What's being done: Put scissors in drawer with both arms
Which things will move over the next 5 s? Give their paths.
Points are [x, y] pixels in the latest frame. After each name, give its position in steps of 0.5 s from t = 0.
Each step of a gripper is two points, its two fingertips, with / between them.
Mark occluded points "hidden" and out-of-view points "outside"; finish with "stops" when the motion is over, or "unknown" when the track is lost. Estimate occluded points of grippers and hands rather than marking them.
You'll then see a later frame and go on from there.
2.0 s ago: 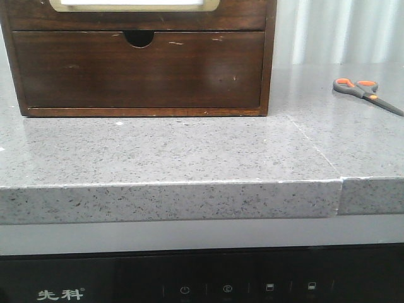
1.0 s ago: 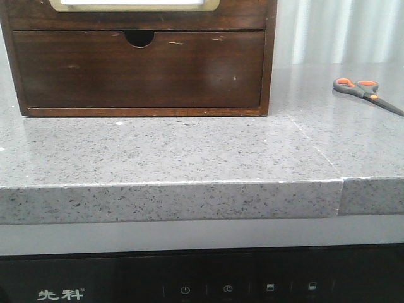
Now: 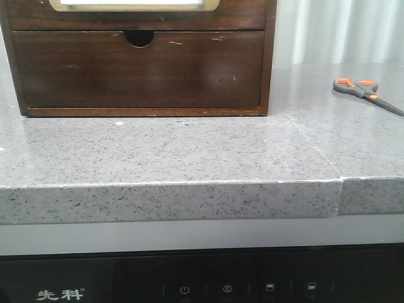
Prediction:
left gripper: outside outside outside outside outside outside [84, 17]/[75, 0] [76, 18]/[69, 1] [58, 30]/[54, 5] [38, 50]/[36, 23] [33, 58]/[30, 48]

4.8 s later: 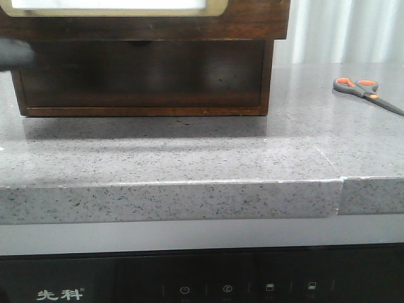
right gripper: outside outside outside outside outside outside [381, 67]/[389, 71] [373, 87]/[383, 89] [373, 103]/[385, 102] outside outside

